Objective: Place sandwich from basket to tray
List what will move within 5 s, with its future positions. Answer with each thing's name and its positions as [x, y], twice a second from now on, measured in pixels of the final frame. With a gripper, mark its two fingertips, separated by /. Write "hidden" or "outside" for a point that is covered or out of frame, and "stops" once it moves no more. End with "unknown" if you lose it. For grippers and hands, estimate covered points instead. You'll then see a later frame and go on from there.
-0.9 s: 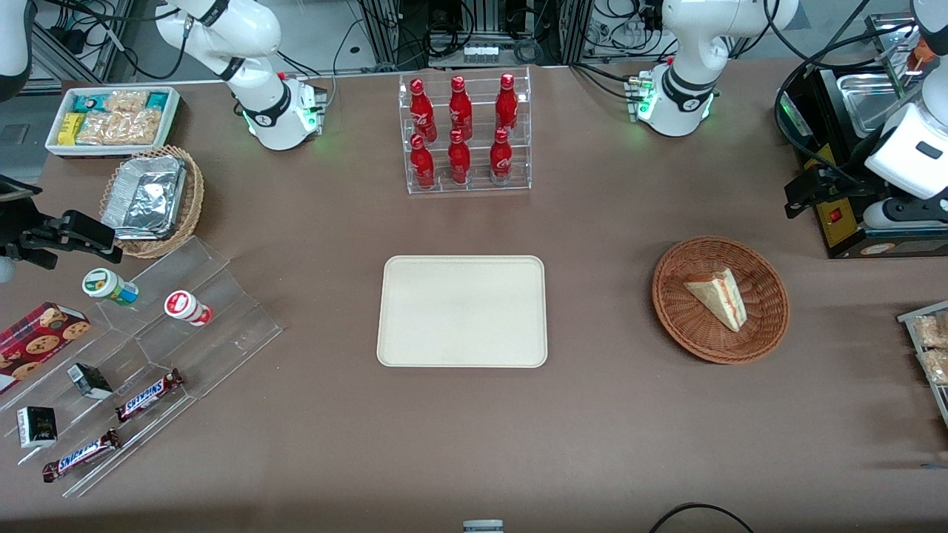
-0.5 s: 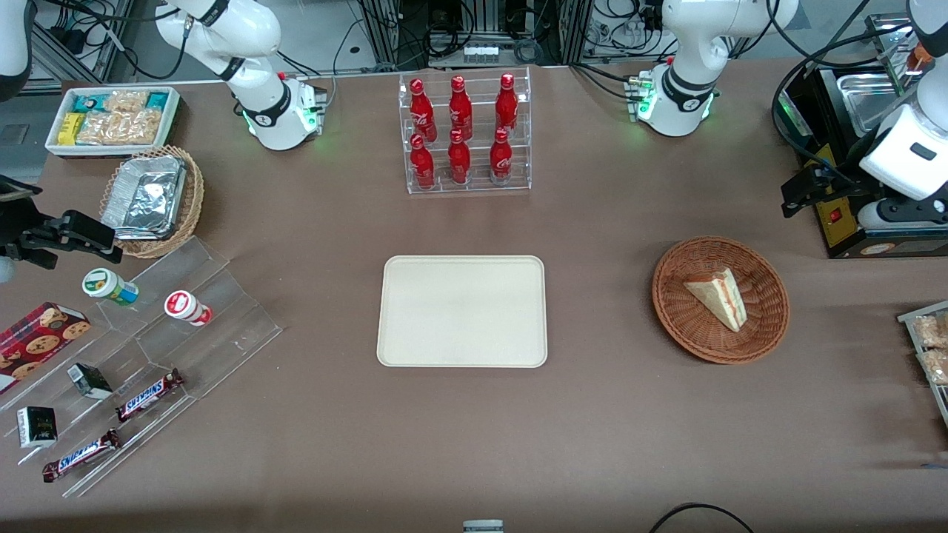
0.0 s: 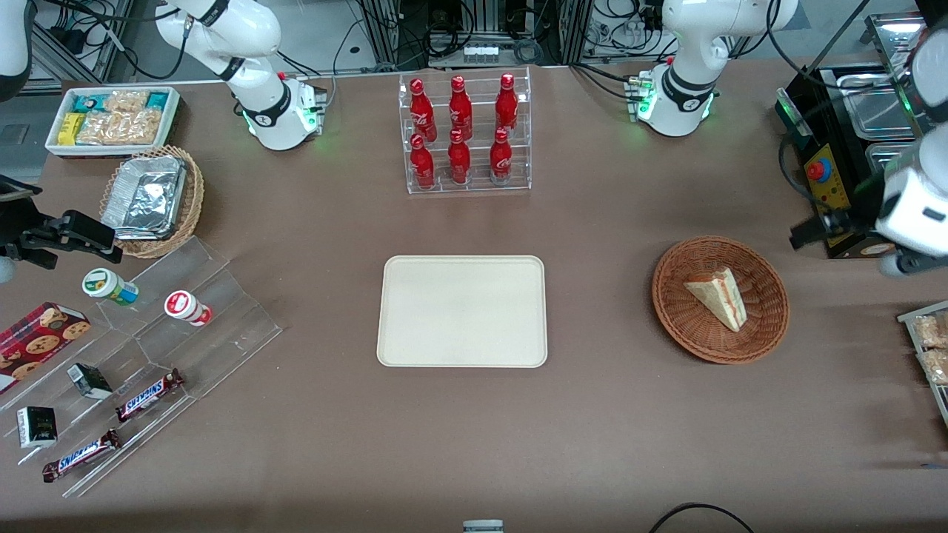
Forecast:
triangular sandwich: [720, 298] [720, 298] [720, 298] [720, 298] [719, 299] [719, 300] [720, 300] [724, 298] [668, 294] [577, 308] [524, 319]
gripper: [795, 241]/[849, 227] [772, 300]/[809, 270] [740, 306]/[767, 275] [723, 304]/[746, 274] [716, 303]/[737, 273] [710, 302]/[728, 274] [712, 296]/[717, 288] [718, 281]/[724, 276] [666, 274]/[673, 269] [568, 275]/[576, 273] [520, 294]/[527, 293]

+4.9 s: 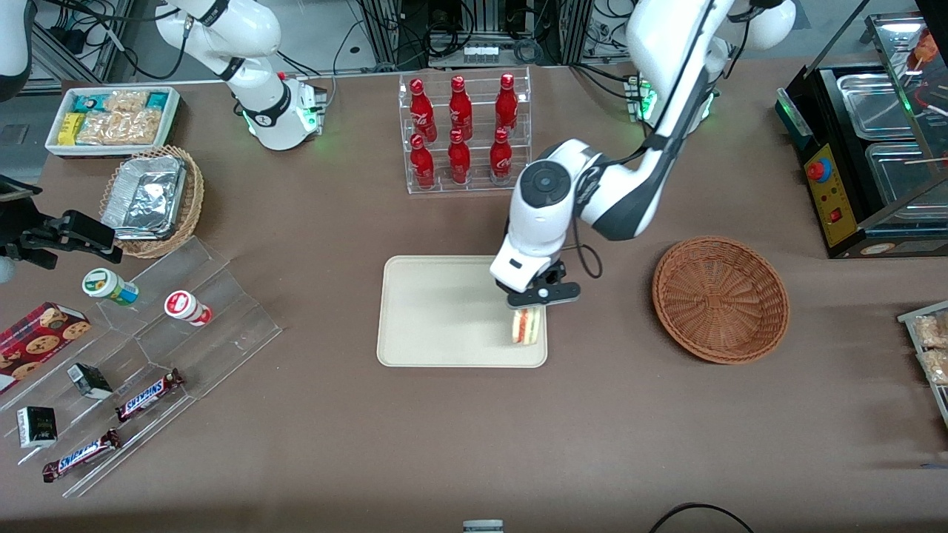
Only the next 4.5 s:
triangular sandwich: [526, 318] [510, 321] [508, 321] stops
gripper: [523, 294]/[530, 293] [509, 299]/[516, 298] [508, 303]/[515, 302] [504, 299]/[511, 298] [497, 301]/[521, 296] [501, 302]/[544, 291] [563, 286]/[612, 269] [681, 253]/[738, 237] [783, 227]/[841, 218] [824, 192]/[880, 186]

